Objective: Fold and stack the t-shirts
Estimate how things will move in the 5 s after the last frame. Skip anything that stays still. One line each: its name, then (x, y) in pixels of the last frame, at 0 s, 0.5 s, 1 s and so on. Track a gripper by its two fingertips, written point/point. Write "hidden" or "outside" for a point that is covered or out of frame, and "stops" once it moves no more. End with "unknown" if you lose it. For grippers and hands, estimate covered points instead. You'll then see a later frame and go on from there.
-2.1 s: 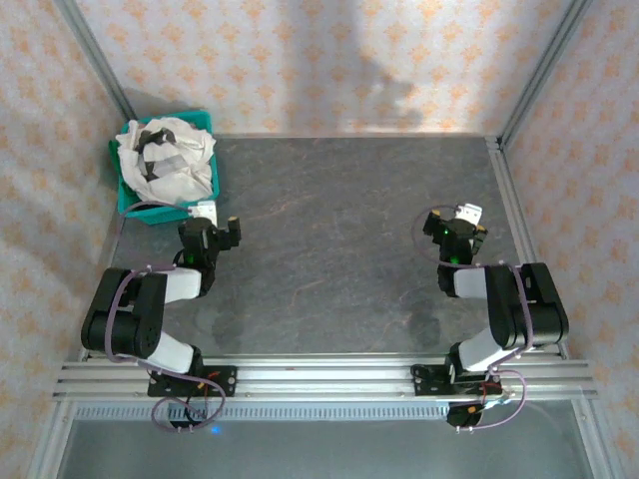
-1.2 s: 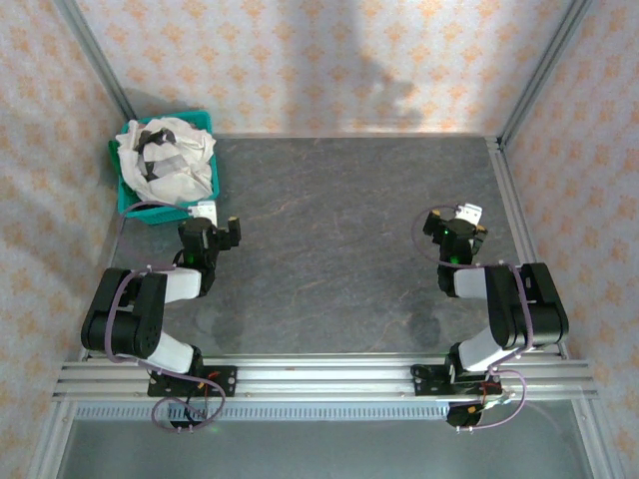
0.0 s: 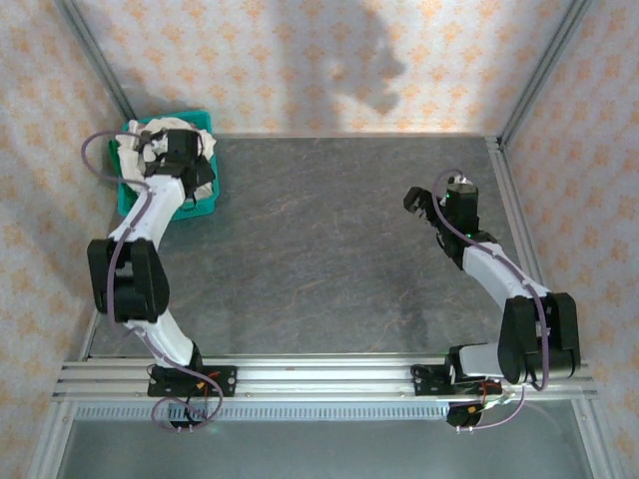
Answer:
white t-shirt with robot arm print: (167, 161) (167, 161) (167, 161) (167, 161) (186, 143) (229, 140) (329, 200) (339, 206) (334, 207) (324, 195) (346, 140)
robot's left gripper: (164, 188)/(197, 172) (204, 184)/(228, 179) (178, 167)/(206, 159) (165, 163)/(174, 158) (158, 130)/(158, 130) (231, 55)/(231, 55) (247, 159)/(279, 149) (293, 215)/(319, 213) (304, 229)/(311, 228) (269, 179)/(269, 179) (212, 91)/(230, 85)
robot's right gripper: (413, 195)/(441, 209) (407, 203)/(434, 217) (406, 206)/(432, 220) (404, 211)/(428, 222) (403, 210)/(426, 221) (398, 200)/(417, 211) (413, 200)/(435, 213) (364, 211)/(384, 218) (351, 211)/(356, 212) (396, 164)/(396, 164) (451, 98)/(451, 98)

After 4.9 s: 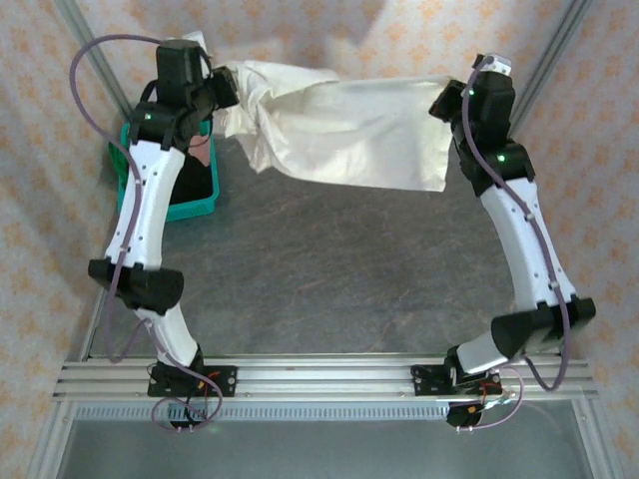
white t-shirt with robot arm print: (339, 127) (371, 193) (371, 193) (371, 193) (371, 191) (359, 191) (359, 198) (358, 200) (351, 206) (347, 220) (347, 220)
robot's left gripper: (222, 82)/(226, 81) (215, 180)/(243, 172) (271, 178)/(292, 173) (281, 178)/(281, 178) (267, 153)/(271, 151) (265, 186)/(282, 182) (273, 180)/(273, 180) (257, 180)/(257, 180) (251, 180)/(254, 179) (249, 179)/(265, 174) (263, 179)/(279, 174)
robot's right gripper: (454, 86)/(454, 86) (431, 207)/(458, 218) (441, 171)/(461, 184) (432, 192)/(435, 194) (453, 159)/(453, 159) (431, 194)/(431, 194) (418, 244)/(439, 254) (406, 246)/(423, 254) (368, 262)/(369, 262) (385, 257)/(400, 260) (389, 269)/(399, 272)

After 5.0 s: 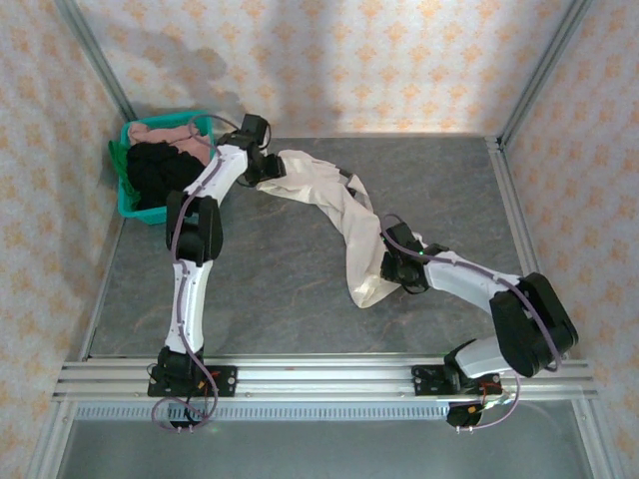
white t-shirt with robot arm print: (347, 220) (347, 220) (359, 216) (359, 217) (358, 218) (333, 200) (315, 175) (312, 114) (332, 223) stops
robot's left gripper: (263, 179)/(279, 175) (265, 182)/(281, 178) (261, 176)/(277, 168) (263, 166)/(276, 158) (265, 163)/(265, 163) (213, 124)/(213, 124) (225, 77)/(225, 77) (193, 94)/(193, 94) (220, 256)/(238, 248) (252, 211)/(271, 204) (250, 210)/(268, 205)
robot's right gripper: (389, 269)/(399, 272) (400, 263)/(400, 263) (426, 214)/(426, 214) (422, 220)/(422, 220) (422, 219)/(422, 219) (441, 178)/(441, 178) (432, 55)/(432, 55) (469, 111)/(469, 111) (451, 238)/(466, 244) (405, 189)/(420, 194) (403, 172)/(417, 176)

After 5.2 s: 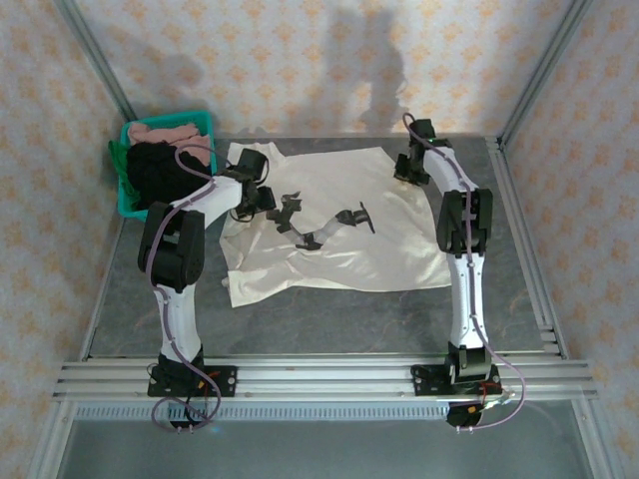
white t-shirt with robot arm print: (332, 223) (326, 226) (321, 229) (325, 227) (329, 224) (334, 222) (341, 222) (347, 223) stops
robot's left gripper: (249, 210)/(267, 204) (249, 210)/(266, 205) (249, 213)/(266, 208) (251, 213)/(267, 209) (254, 210)/(270, 205) (266, 205)/(282, 201) (285, 194)/(300, 192) (252, 217)/(272, 214) (231, 267)/(246, 264) (229, 279)/(245, 276) (224, 280)/(243, 276)
robot's right gripper: (401, 178)/(404, 179) (341, 211)/(352, 208) (370, 178)/(385, 181) (360, 195)/(362, 196) (394, 162)/(394, 162) (430, 172)/(450, 176) (399, 209)/(411, 214) (427, 218)/(440, 226) (368, 214)/(384, 218) stops

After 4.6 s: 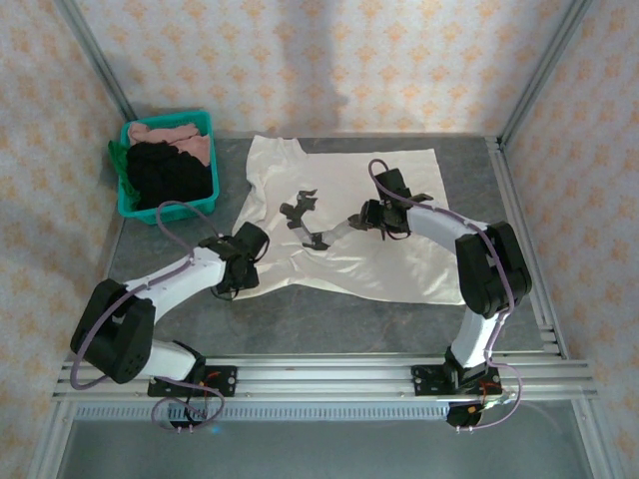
white t-shirt with robot arm print: (351, 224) (351, 224) (351, 224) (349, 225) (347, 227) (346, 229) (346, 235) (352, 246) (354, 244) stops
robot's left gripper: (229, 283)/(245, 280) (229, 276)/(243, 274) (237, 268)/(237, 268) (246, 296)/(246, 296) (272, 312)/(279, 314) (226, 272)/(249, 264) (249, 230)/(269, 224) (261, 214)/(273, 211) (265, 198)/(265, 198) (256, 175)/(257, 174) (243, 190)/(257, 188)
robot's right gripper: (367, 216)/(383, 221) (366, 217)/(382, 221) (367, 217)/(383, 222) (366, 225)/(381, 230) (359, 253)/(374, 256) (297, 274)/(310, 271) (306, 290)/(318, 287) (331, 307)/(343, 303) (314, 299)/(325, 295) (315, 334)/(324, 328) (350, 243)/(370, 241)

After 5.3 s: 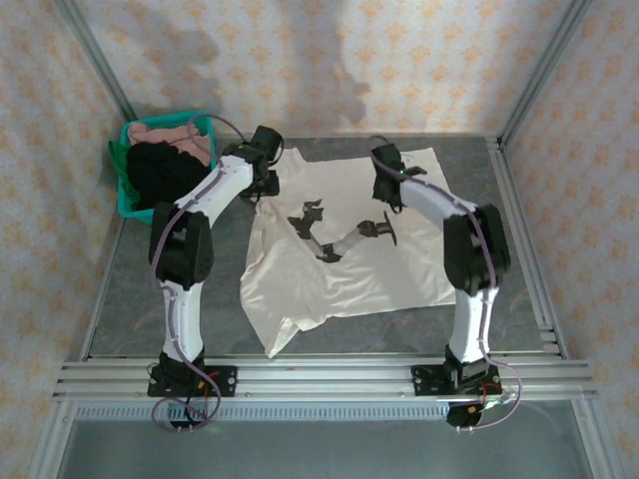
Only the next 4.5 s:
white t-shirt with robot arm print: (355, 241) (357, 237) (367, 235) (367, 235) (362, 235) stops
robot's left gripper: (252, 191)/(267, 190) (239, 247)/(258, 245) (250, 264)/(253, 263) (261, 220)/(283, 218) (261, 205)/(267, 205) (230, 202)/(246, 200) (204, 205)/(230, 202) (265, 285)/(288, 292) (287, 338)/(300, 347) (293, 335)/(293, 335)
robot's right gripper: (384, 191)/(401, 195) (401, 178)/(414, 182) (428, 181)/(439, 187) (432, 188)/(445, 197) (427, 226)/(440, 236) (438, 225)/(452, 237) (452, 263)/(472, 285) (464, 284)/(479, 307) (455, 284)/(470, 303) (460, 284)/(466, 292)

